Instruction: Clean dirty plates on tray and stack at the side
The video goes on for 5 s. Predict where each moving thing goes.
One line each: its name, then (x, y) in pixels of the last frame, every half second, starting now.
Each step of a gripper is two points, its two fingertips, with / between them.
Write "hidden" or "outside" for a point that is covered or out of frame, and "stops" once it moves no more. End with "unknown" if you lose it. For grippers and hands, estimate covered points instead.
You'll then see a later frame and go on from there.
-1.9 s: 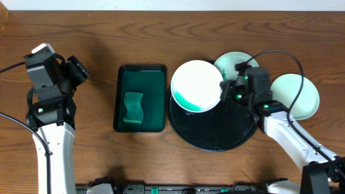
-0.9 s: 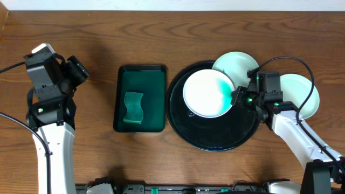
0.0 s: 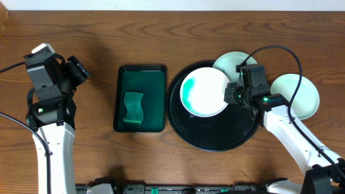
white plate: (205, 92) (197, 91) (184, 91) (172, 85) (161, 79) (151, 72) (143, 65) (137, 60) stops
robot's right gripper: (229, 89)/(229, 89) (222, 86)/(222, 86) (208, 85)/(208, 85) (197, 84)/(197, 84) (185, 80)/(185, 80) (175, 62)/(175, 62) (165, 53)/(165, 53) (150, 56)/(150, 56) (148, 55)/(148, 55) stops

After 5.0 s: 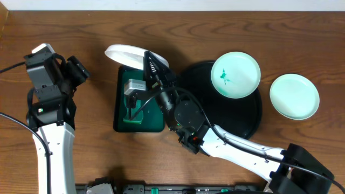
white plate: (136, 58) (133, 63) (141, 68) (153, 76) (185, 75) (242, 79) (300, 82) (298, 87) (296, 92) (295, 96) (295, 96)
robot's right gripper: (147, 54)/(147, 54) (146, 57)/(146, 57) (165, 63)/(165, 63) (173, 66)/(173, 66) (220, 57)/(220, 57) (302, 79)/(302, 79) (323, 97)/(323, 97) (315, 102)/(320, 108) (283, 79)/(294, 85) (251, 69)/(267, 68) (254, 77)/(263, 76)

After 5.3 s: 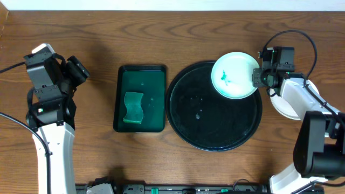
mint plate with green stain: (236, 75) (222, 86) (217, 91) (212, 96) (208, 99) (208, 99) (208, 99) (208, 99) (208, 100) stops
robot's right gripper: (259, 75)/(259, 75) (245, 84)/(245, 84) (239, 98)/(239, 98) (235, 100)/(235, 100) (231, 101)/(232, 101) (226, 97)/(237, 97) (224, 97)/(239, 96) (226, 97)/(234, 96) (231, 98)/(231, 98) (233, 101)/(233, 101) (227, 100)/(236, 101)

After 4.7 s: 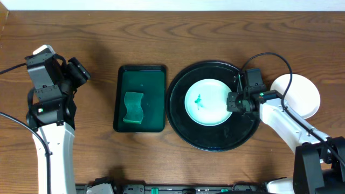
robot's left gripper: (55, 76)/(76, 62) (55, 76)/(76, 62) (55, 76)/(76, 62) (55, 76)/(76, 62) (52, 69)/(73, 56) (74, 91)/(93, 78) (93, 103)/(102, 96) (126, 102)/(140, 98) (128, 106)/(142, 103) (128, 107)/(139, 104) (129, 108)/(139, 106)
robot's right gripper: (232, 102)/(232, 102) (226, 95)/(237, 96) (230, 96)/(237, 96) stops

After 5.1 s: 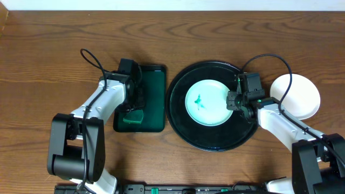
green sponge: (134, 108) (134, 108) (131, 103) (129, 97) (128, 96) (128, 96) (129, 97) (131, 101) (133, 105) stops
robot's left gripper: (129, 109)/(139, 107) (130, 109)/(138, 107) (132, 107)/(133, 106) (126, 95)/(128, 95) (126, 96)/(128, 95) (126, 95)/(128, 95) (126, 96)/(128, 96) (130, 101)/(132, 101) (133, 104)/(134, 104) stops
robot's right gripper: (231, 97)/(235, 98) (231, 97)/(235, 98) (227, 97)/(239, 98) (221, 97)/(245, 98) (221, 97)/(245, 98) (221, 97)/(245, 98) (221, 97)/(245, 98) (221, 97)/(245, 98) (232, 98)/(234, 98) stops

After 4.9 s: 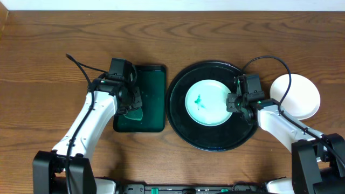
green sponge: (133, 105) (134, 103) (134, 103) (134, 103) (134, 102) (134, 102) (134, 102) (134, 101) (133, 99) (157, 94) (187, 88)
robot's left gripper: (133, 104)/(134, 104) (133, 103)/(135, 103) (133, 103)/(135, 103) (133, 102)/(135, 102) (134, 101)/(135, 101) (134, 101)/(135, 101) (134, 101)/(135, 101) (134, 101)/(135, 100) (134, 98)/(135, 98) (131, 79)/(133, 79) (186, 85)/(187, 85)
robot's right gripper: (232, 100)/(234, 100) (231, 100)/(233, 100) (231, 99)/(231, 99) (231, 99)/(234, 99) (233, 102)/(233, 102) (234, 105)/(234, 105) (231, 104)/(237, 105) (233, 101)/(233, 101) (232, 100)/(232, 100) (231, 101)/(231, 101) (227, 102)/(227, 102)

